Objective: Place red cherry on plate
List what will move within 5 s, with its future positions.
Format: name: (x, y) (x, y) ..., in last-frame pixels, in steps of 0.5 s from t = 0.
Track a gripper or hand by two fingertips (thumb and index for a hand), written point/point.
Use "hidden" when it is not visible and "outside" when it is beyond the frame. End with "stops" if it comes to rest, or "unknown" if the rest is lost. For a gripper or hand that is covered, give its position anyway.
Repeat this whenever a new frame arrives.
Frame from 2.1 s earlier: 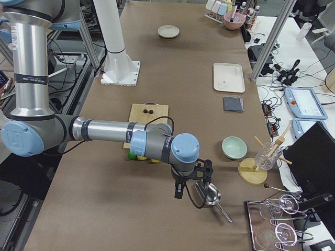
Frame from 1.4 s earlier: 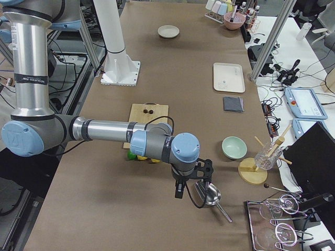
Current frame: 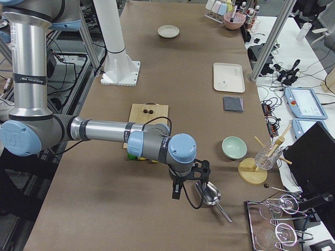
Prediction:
round cream plate: (169, 31) (169, 31) (169, 31) (169, 31) (169, 31) (169, 31) (174, 31) (194, 41) (194, 56) (187, 65) (179, 71)
robot's left gripper: outside/(191, 1) (188, 8)/(186, 11) (180, 20)/(177, 22) (175, 24)/(172, 26) (174, 26)/(173, 27) (174, 27)/(174, 27) (178, 27)/(178, 27) (196, 35)/(196, 35) (195, 51)/(195, 51) (183, 61)/(183, 61) (179, 64)/(179, 64)
robot's right gripper: (179, 173)/(177, 194) (178, 173)/(175, 194) (178, 173)/(175, 193) (178, 173)/(175, 193) (178, 173)/(175, 193) (179, 172)/(176, 192) (179, 170)/(177, 191) (177, 171)/(175, 192) (177, 170)/(175, 191) (183, 159)/(180, 178) (188, 130)/(184, 147)

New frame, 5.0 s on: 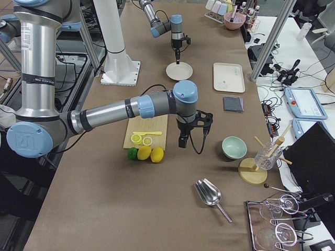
pair of dark red cherries: hidden hidden hidden (148, 111) (148, 111) (148, 111) (147, 111) (147, 111) (148, 111) (154, 103) (160, 91)
human hand: outside outside outside (14, 143)/(11, 149) (15, 141)/(13, 147) (19, 138)/(16, 143) (23, 133)/(20, 138) (25, 131)/(22, 136) (24, 132)/(21, 137) stops
robot's left gripper: (179, 64)/(179, 64) (181, 61)/(182, 63) (193, 51)/(195, 54) (200, 42)/(200, 47) (201, 41)/(201, 46) stops
robot's right gripper: (188, 130)/(184, 147) (185, 117)/(181, 132) (174, 102)/(169, 115) (163, 98)/(159, 110) (152, 100)/(148, 111) (148, 107)/(146, 115) (146, 111)/(145, 115) (145, 111)/(144, 115) (146, 112)/(146, 112) (150, 107)/(150, 107) (156, 96)/(156, 96)

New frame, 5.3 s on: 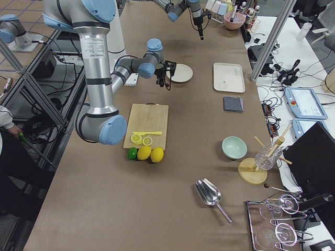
pair of dark red cherries: (164, 85) (175, 74) (179, 70) (178, 72) stops
robot's left gripper: (203, 35)/(203, 40) (205, 29)/(204, 35) (204, 29)/(204, 35) (204, 29)/(203, 35) (204, 24)/(202, 30) (205, 10)/(202, 16) outside/(199, 5) outside/(196, 4) outside/(195, 1) outside outside
robot's right gripper: (163, 85)/(163, 85) (175, 72)/(175, 72) (178, 70)/(178, 70) (178, 71)/(178, 72) (184, 70)/(182, 77) (194, 87)/(193, 97) (195, 117)/(196, 131) (186, 150)/(187, 167) (183, 165)/(181, 185) stops

